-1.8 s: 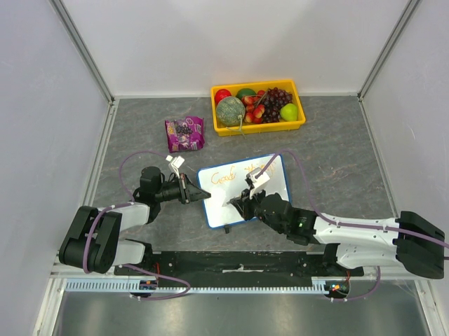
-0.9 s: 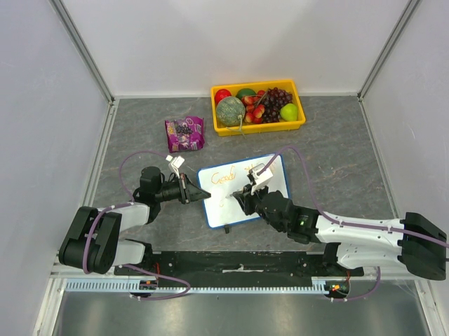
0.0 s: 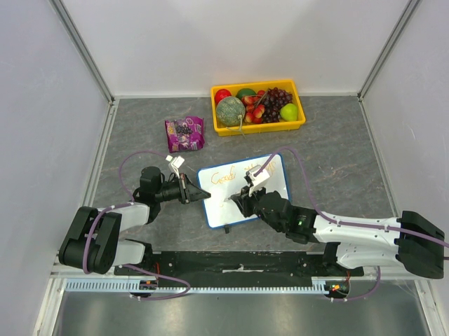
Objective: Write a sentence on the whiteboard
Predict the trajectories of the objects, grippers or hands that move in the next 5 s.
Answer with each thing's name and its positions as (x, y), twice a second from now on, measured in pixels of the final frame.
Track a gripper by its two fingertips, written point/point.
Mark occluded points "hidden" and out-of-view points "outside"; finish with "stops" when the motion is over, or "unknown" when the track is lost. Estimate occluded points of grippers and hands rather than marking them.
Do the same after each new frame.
white marker with orange cap: (243, 194) (246, 196) (247, 195) (247, 192) (247, 189) (249, 192) (251, 194) stops
robot's right gripper: (233, 195)/(235, 194) (235, 198)/(238, 196) (237, 195)/(240, 194) (233, 192)/(235, 191) (234, 190)/(237, 189) (238, 193)/(241, 192) (240, 195)/(242, 194) (240, 197)/(243, 196) (241, 193)/(243, 192) (243, 190)/(245, 189) (242, 195)/(244, 194)

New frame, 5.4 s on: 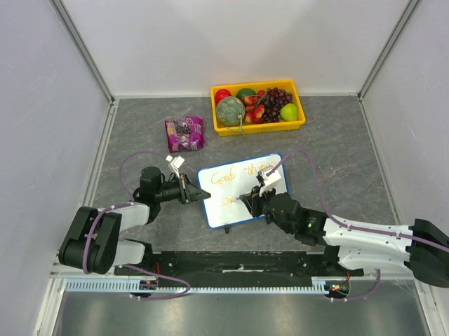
blue-framed whiteboard: (244, 190) (244, 190) (244, 190) (244, 190) (244, 190) (244, 190) (244, 190) (244, 190) (242, 186) (239, 182) (239, 182)
white marker with orange cap: (253, 194) (255, 191) (255, 193) (255, 192) (256, 190) (257, 190) (257, 192) (257, 184) (259, 180) (263, 179) (257, 180)
robot's right gripper: (242, 195)/(244, 194) (244, 192)/(246, 191) (245, 193)/(247, 192) (244, 194)/(246, 193) (245, 190)/(248, 189) (246, 191)/(248, 190) (246, 193)/(248, 192) (244, 190)/(246, 189) (253, 182)/(254, 181) (255, 181)/(257, 180) (248, 180)/(250, 179)

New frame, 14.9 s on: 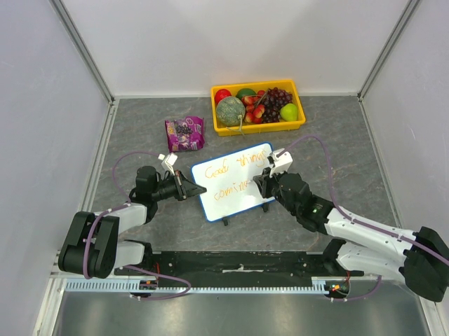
white marker with orange cap: (265, 176) (265, 175) (265, 180) (266, 185) (264, 185) (266, 178) (270, 180) (271, 186) (268, 204) (268, 215) (269, 222)
robot's left gripper: (204, 189)/(204, 189) (204, 189)/(204, 189) (204, 189)/(204, 189) (204, 189)/(204, 189) (204, 189)/(204, 189) (204, 189)/(204, 189) (192, 192)/(203, 191) (188, 187)/(199, 189) (187, 173)/(199, 174) (183, 173)/(197, 175) (180, 175)/(195, 178)
robot's right gripper: (256, 176)/(258, 175) (256, 175)/(258, 174) (256, 181)/(258, 180) (257, 187)/(260, 186) (252, 188)/(254, 187) (258, 176)/(260, 175) (264, 179)/(266, 179) (266, 186)/(267, 185) (262, 206)/(264, 206) (261, 220)/(263, 220) (263, 223)/(264, 222)

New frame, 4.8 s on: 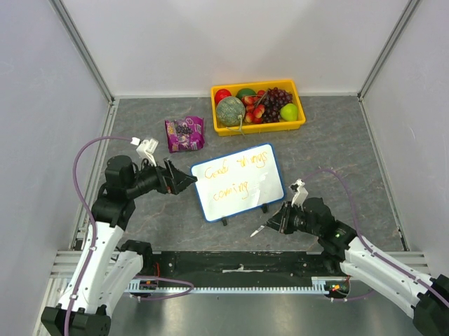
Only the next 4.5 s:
white marker with orange cap: (269, 223) (270, 217) (278, 209) (281, 211) (282, 218) (280, 216) stops
robot's right gripper: (263, 224)/(265, 223) (265, 220)/(266, 220) (277, 207)/(278, 207) (278, 208)/(279, 208) (279, 218)/(280, 219) (279, 216)/(284, 219) (279, 207)/(287, 211) (278, 202)/(290, 208) (280, 195)/(293, 200) (281, 183)/(294, 188)

